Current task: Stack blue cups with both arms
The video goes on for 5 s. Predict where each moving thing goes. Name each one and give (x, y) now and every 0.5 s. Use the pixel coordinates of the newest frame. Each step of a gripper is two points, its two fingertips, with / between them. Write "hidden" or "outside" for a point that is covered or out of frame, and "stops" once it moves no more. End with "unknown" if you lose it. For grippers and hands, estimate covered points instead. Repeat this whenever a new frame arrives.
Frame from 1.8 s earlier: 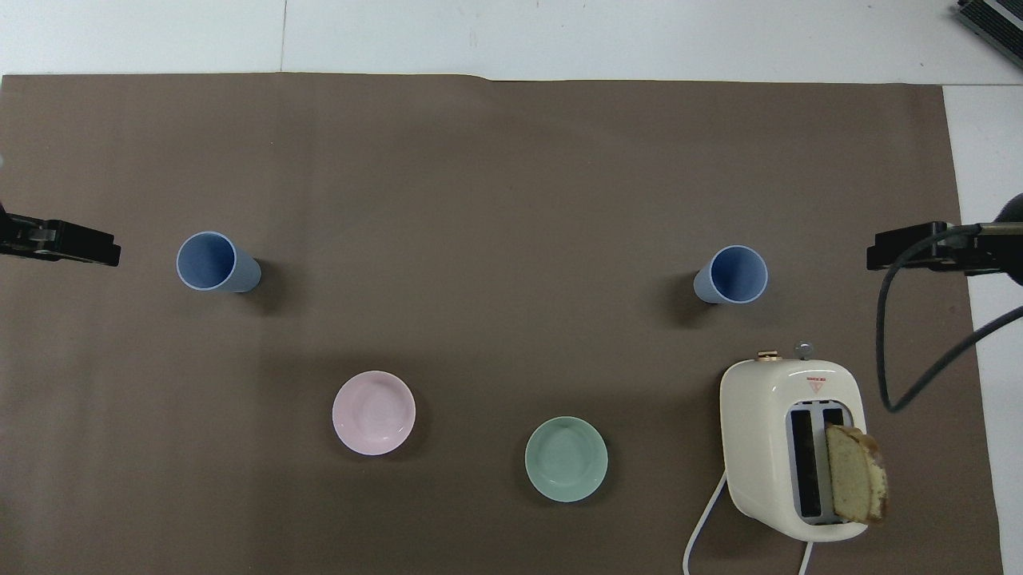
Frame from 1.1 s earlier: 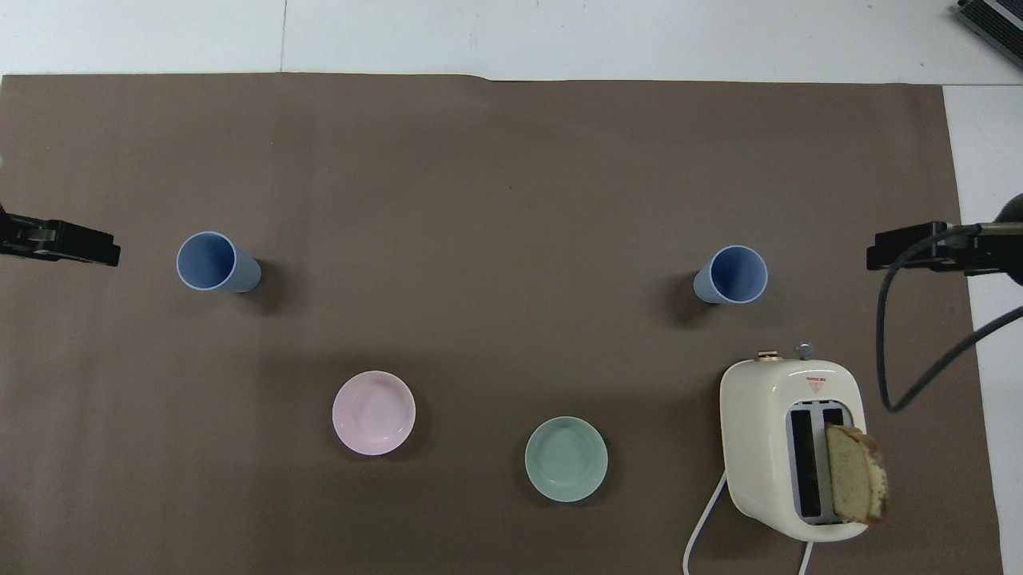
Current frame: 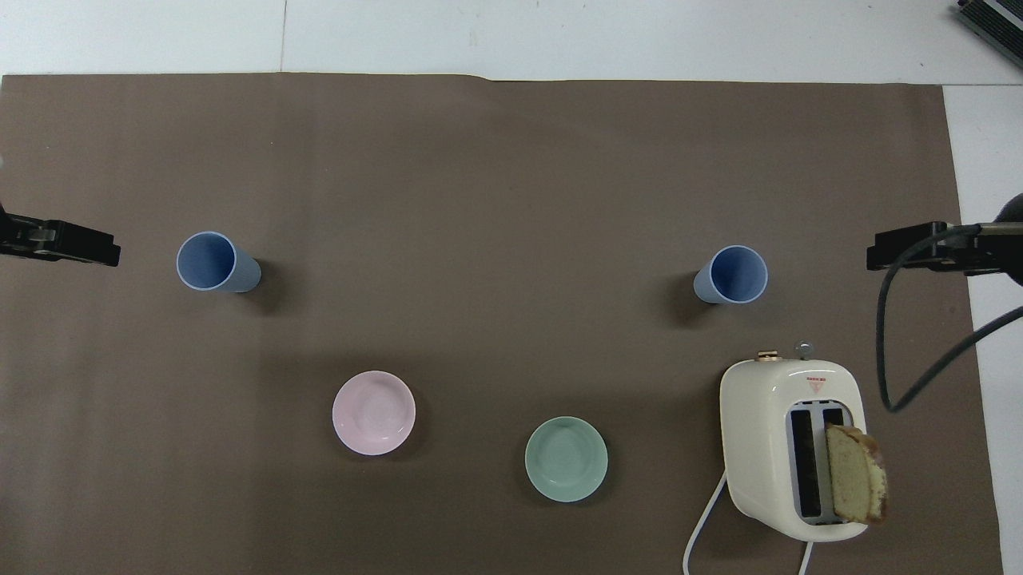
blue cup: (217, 262) (217, 262) (217, 262) (217, 262) (217, 262) (219, 262) (241, 252) (325, 256) (391, 268) (400, 272) (398, 272)
robot's left gripper: (108, 254)/(21, 248) (107, 255)/(20, 249) (144, 258)/(66, 253) (194, 260)/(128, 256) (215, 257)/(153, 253) (205, 262)/(182, 261) (199, 250)/(197, 250) (309, 251)/(307, 251) (377, 267)/(374, 267) (391, 271)/(364, 272) (383, 254)/(321, 258)

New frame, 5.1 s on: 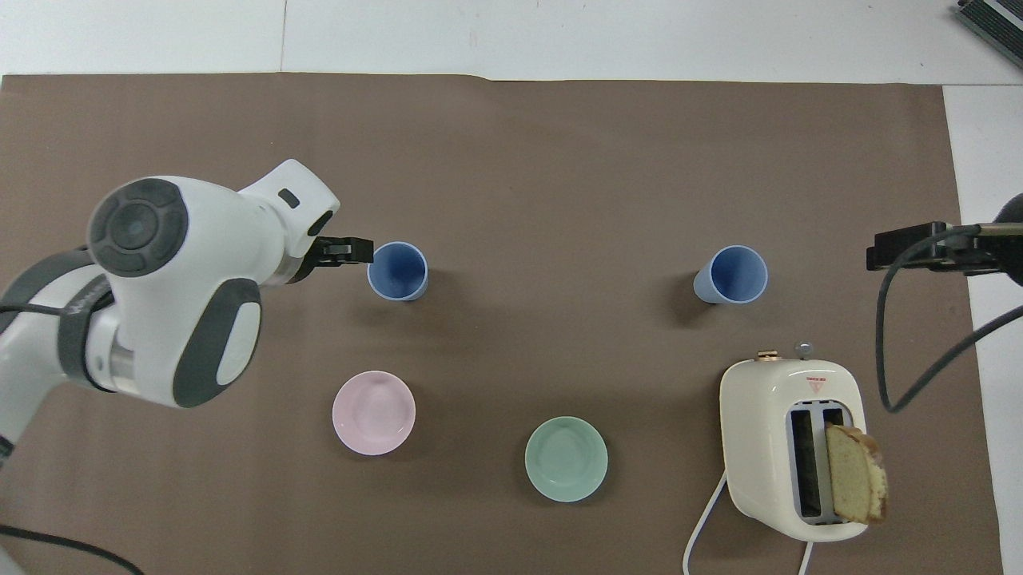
blue cup: (731, 275) (731, 275) (731, 275) (731, 275) (730, 274) (720, 259) (677, 238) (573, 239) (477, 247) (411, 248) (389, 254)
robot's left gripper: (349, 253)/(284, 255) (197, 251)/(118, 249) (160, 243)/(77, 241) (155, 247)/(72, 245) (152, 248)/(69, 246) stops
robot's right gripper: (965, 264)/(873, 259) (917, 271)/(839, 265) (838, 266)/(776, 261) (802, 267)/(745, 263) (776, 269)/(746, 269) (749, 257)/(746, 257) (708, 236)/(705, 236) (605, 236)/(602, 236) (512, 248)/(509, 248) (447, 242)/(444, 242) (423, 256)/(419, 257)

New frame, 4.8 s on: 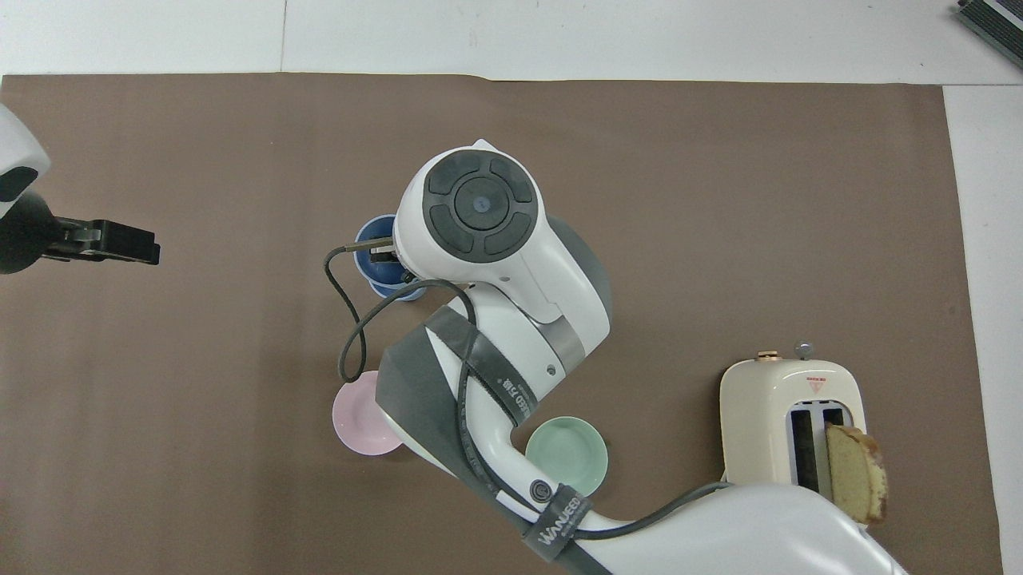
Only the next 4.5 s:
robot's right gripper: (428, 251)/(425, 251) (426, 256)/(423, 256) (421, 262)/(418, 262) (443, 256)/(407, 258) (491, 233)/(421, 233) (680, 189)/(598, 193) (844, 194)/(754, 193) (956, 194)/(867, 182) (970, 213)/(881, 199) (959, 214)/(872, 200)

